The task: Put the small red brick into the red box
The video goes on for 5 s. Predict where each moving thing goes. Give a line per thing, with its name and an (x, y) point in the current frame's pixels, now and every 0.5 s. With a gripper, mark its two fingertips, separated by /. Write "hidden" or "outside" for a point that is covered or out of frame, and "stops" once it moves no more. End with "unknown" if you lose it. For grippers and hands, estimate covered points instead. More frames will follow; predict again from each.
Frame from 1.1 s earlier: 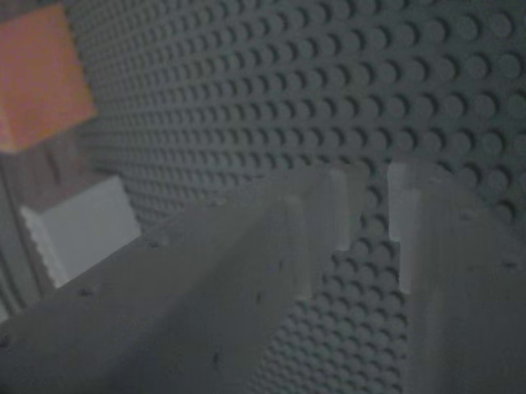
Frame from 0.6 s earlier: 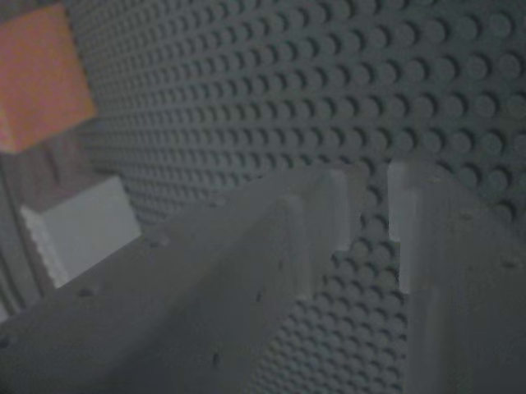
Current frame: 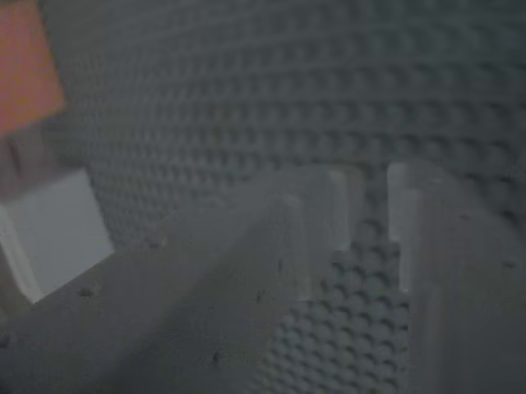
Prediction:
small red brick: hidden hidden (282, 125) (300, 131) (322, 139) (330, 142) (330, 143) hidden hidden hidden hidden
gripper: (355, 201)/(390, 199) (271, 198)/(390, 199) (188, 194)/(390, 199) (209, 195)/(390, 198) (256, 196)/(390, 198) (275, 197)/(391, 198) (275, 197)/(391, 198) (269, 197)/(391, 198) (260, 197)/(389, 198) (272, 198)/(389, 198) (313, 200)/(389, 199)

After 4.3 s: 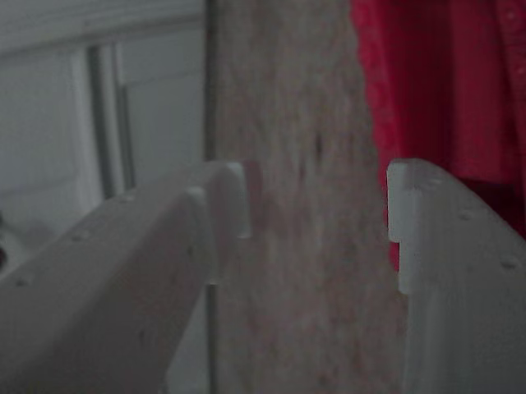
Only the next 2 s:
gripper: (255, 197)/(389, 198) (297, 199)/(389, 199) (338, 201)/(389, 200) (355, 202)/(390, 200) (355, 202)/(390, 200)

